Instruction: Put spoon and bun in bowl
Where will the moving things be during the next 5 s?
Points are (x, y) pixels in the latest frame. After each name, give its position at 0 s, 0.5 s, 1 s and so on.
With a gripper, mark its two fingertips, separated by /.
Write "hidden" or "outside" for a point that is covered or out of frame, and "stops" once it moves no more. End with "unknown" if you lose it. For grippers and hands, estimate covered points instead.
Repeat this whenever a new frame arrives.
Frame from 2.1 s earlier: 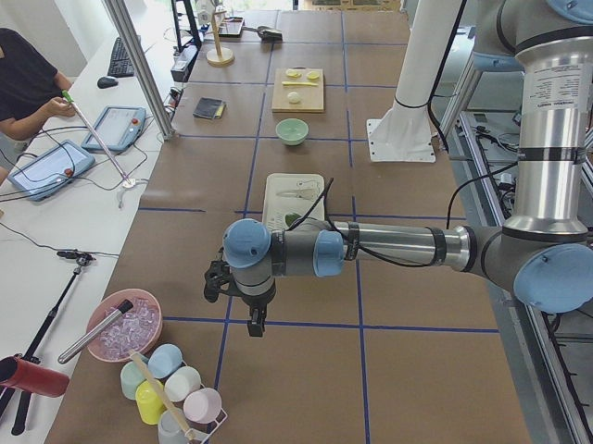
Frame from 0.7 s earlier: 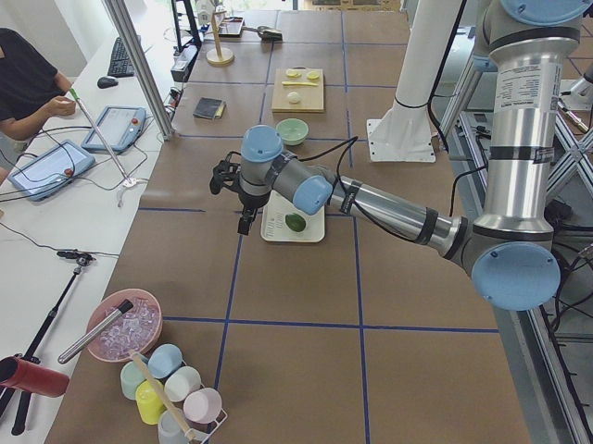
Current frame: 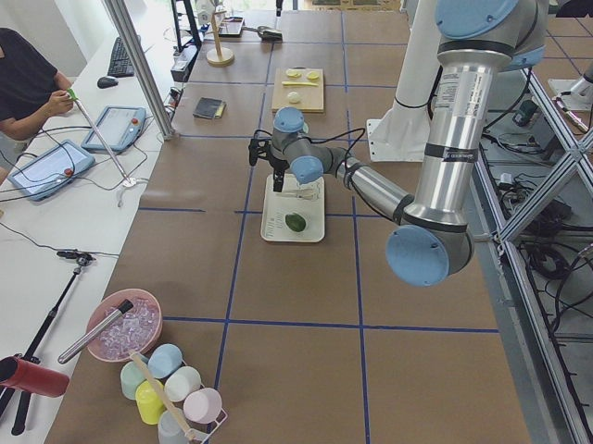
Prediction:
white spoon: (295, 194) (295, 194) (295, 194) (295, 194) (294, 192) (293, 185) (287, 166) (277, 138) (273, 132) (271, 130) (270, 129)
robot's left gripper: (276, 191)/(277, 170) (283, 190)/(283, 171) (289, 195)/(289, 179) (291, 198)/(291, 184) (291, 196)/(291, 188) (292, 190)/(292, 189) (282, 164)/(282, 162) (275, 135)/(275, 133) (271, 128)/(271, 127) stops
robot's right gripper: (281, 18)/(282, 12) (278, 25)/(281, 19) (277, 26)/(280, 21) (279, 28)/(282, 23) (279, 28)/(282, 23) (281, 32)/(283, 27) (284, 53)/(286, 45) (288, 79)/(290, 70) (291, 94)/(292, 84) (294, 101)/(295, 91) (294, 103)/(295, 93)

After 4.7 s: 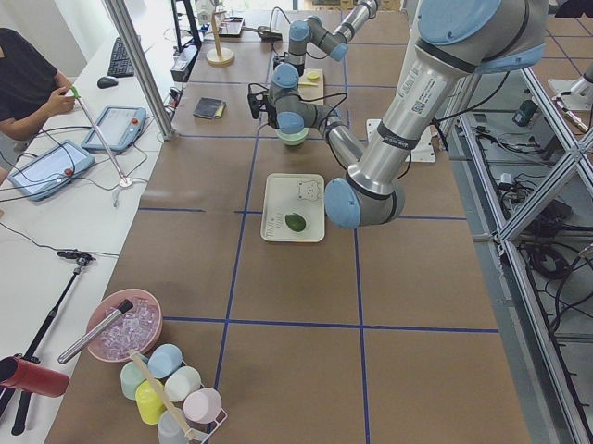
white spoon: (270, 129) (270, 129) (271, 129) (274, 130) (278, 131) stops
robot's left gripper: (271, 124)/(270, 123) (271, 125)/(270, 123) (271, 126)/(270, 125) (274, 126)/(273, 125) (279, 127)/(277, 123) (285, 131)/(279, 111) (276, 133)/(274, 114) (258, 144)/(259, 125) (233, 160)/(238, 143) (213, 180)/(223, 164) (198, 215)/(214, 198)
robot's right gripper: (294, 102)/(295, 91) (294, 103)/(295, 95) (293, 100)/(294, 97) (290, 95)/(290, 93) (287, 93)/(288, 92) (285, 93)/(285, 92) (281, 101)/(281, 100) (282, 118)/(282, 117) (289, 125)/(289, 123) (289, 126)/(290, 119) (289, 126)/(290, 117)

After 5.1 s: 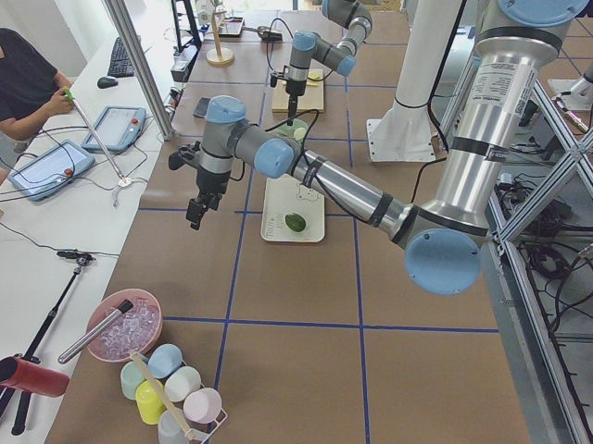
robot's left gripper: (196, 227)/(213, 209) (205, 274)/(223, 250) (235, 308)/(247, 277) (244, 321)/(253, 288) (244, 321)/(253, 288) (247, 323)/(256, 290) (251, 328)/(260, 294) (252, 328)/(260, 295) (252, 328)/(260, 295) (252, 330)/(261, 296) (254, 333)/(261, 299)
robot's right gripper: (289, 126)/(290, 117) (289, 124)/(290, 115) (285, 102)/(286, 92) (275, 70)/(276, 62) (275, 40)/(273, 32) (284, 19)/(281, 13) (293, 11)/(290, 4) (298, 9)/(294, 2) stops

